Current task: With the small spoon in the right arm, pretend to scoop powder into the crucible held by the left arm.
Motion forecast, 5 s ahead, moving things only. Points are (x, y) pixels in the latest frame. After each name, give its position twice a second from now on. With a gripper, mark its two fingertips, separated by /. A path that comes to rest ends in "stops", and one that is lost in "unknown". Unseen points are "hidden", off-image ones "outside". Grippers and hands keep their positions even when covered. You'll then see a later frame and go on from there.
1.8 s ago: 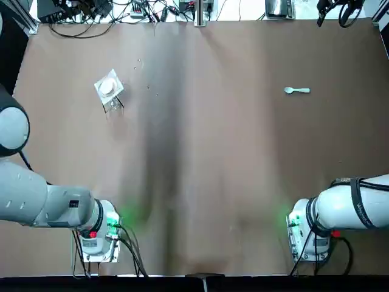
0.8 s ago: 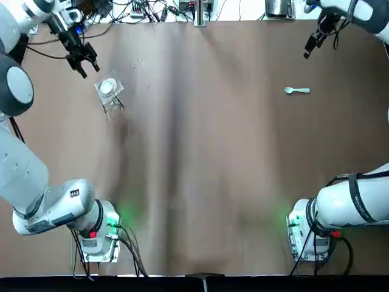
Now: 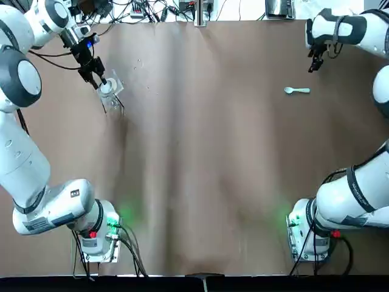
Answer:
small white crucible: (106, 87) (106, 87) (107, 86) (108, 81) (129, 72) (155, 62) (163, 60) (171, 59) (179, 58) stops
small pale green spoon: (297, 90) (297, 90) (297, 90) (297, 90) (297, 89) (297, 88) (288, 90) (279, 92) (270, 94) (250, 105) (237, 113)
left gripper: (97, 88)/(106, 83) (99, 91)/(106, 86) (102, 89)/(104, 87) (103, 84)/(105, 83) (123, 75)/(125, 74) (148, 66)/(150, 65) (158, 65)/(159, 63) (166, 64)/(168, 63) (174, 63)/(176, 62) stops
right gripper: (310, 72)/(311, 66) (305, 84)/(307, 78) (306, 91)/(307, 87) (306, 95)/(306, 89) (305, 93)/(306, 88) (305, 91)/(305, 87) (296, 93)/(297, 89) (287, 95)/(287, 92) (278, 98)/(278, 94) (256, 110)/(257, 107) (242, 118)/(243, 115)

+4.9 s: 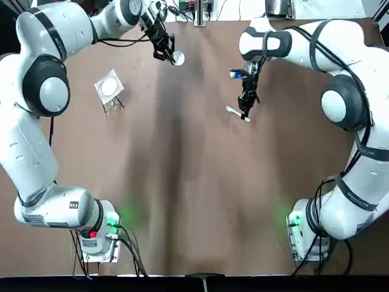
small white crucible: (177, 58) (177, 58) (179, 58) (188, 60) (197, 65) (202, 66) (205, 64) (205, 62) (198, 57) (167, 47) (128, 54)
small pale green spoon: (238, 114) (234, 105) (234, 81) (230, 64) (225, 54) (216, 60) (210, 69) (207, 70) (222, 68) (251, 65) (274, 71)
left gripper: (173, 64)/(174, 63) (173, 64)/(174, 63) (174, 63)/(176, 62) (183, 66)/(185, 64) (192, 71)/(194, 70) (197, 72)/(198, 71) (199, 69)/(201, 68) (200, 67)/(202, 66) (193, 62)/(195, 61) (162, 51)/(164, 50) (123, 58)/(125, 56)
right gripper: (243, 119)/(244, 116) (237, 112)/(239, 109) (237, 91)/(239, 87) (234, 73)/(236, 70) (228, 63)/(230, 60) (217, 68)/(220, 66) (210, 76)/(213, 74) (209, 77)/(212, 75) (226, 73)/(229, 71) (255, 71)/(258, 69) (281, 78)/(282, 74)

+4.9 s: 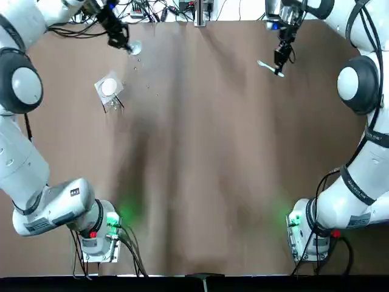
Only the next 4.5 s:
small white crucible: (135, 47) (112, 68) (103, 81) (105, 86) stops
small pale green spoon: (270, 68) (285, 77) (293, 81) (294, 85) stops
left gripper: (130, 52)/(132, 50) (108, 72)/(109, 70) (99, 84)/(100, 82) (100, 89)/(102, 88) (99, 90)/(103, 88) (95, 81)/(105, 76) (93, 57)/(107, 54) (90, 33)/(109, 32) (87, 24)/(107, 25) (81, 23)/(101, 23)
right gripper: (276, 75)/(278, 71) (293, 83)/(294, 79) (302, 85)/(303, 81) (304, 89)/(304, 84) (303, 89)/(304, 82) (300, 78)/(301, 70) (298, 59)/(299, 51) (297, 39)/(297, 32) (296, 29)/(297, 22) (301, 29)/(302, 22)

